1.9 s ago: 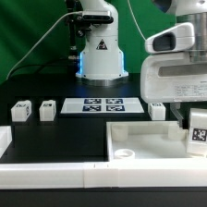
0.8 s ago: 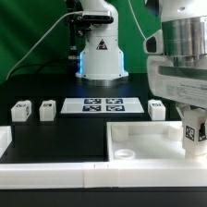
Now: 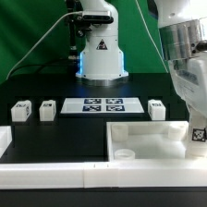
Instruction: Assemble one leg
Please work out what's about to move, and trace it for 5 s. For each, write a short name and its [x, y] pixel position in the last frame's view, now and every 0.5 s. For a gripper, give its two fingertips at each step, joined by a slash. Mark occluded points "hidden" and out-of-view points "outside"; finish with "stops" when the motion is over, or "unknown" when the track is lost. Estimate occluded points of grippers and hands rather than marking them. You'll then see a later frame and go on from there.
gripper: [200, 128]/outside [188, 130]/outside [184, 134]/outside [192, 134]/outside [189, 134]/[205, 138] [196, 133]/[200, 140] [197, 129]/outside [183, 133]/outside [183, 135]/outside [189, 134]/outside [186, 135]/[203, 138]

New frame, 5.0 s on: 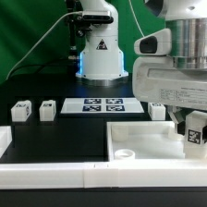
gripper: [186, 135]/[203, 138] [186, 132]/[193, 138] [189, 128]/[199, 139] [186, 129]/outside [179, 135]/outside [185, 135]/outside [190, 134]/outside [196, 133]/[203, 139] [198, 133]/[197, 139] [198, 130]/[204, 144] [193, 132]/outside

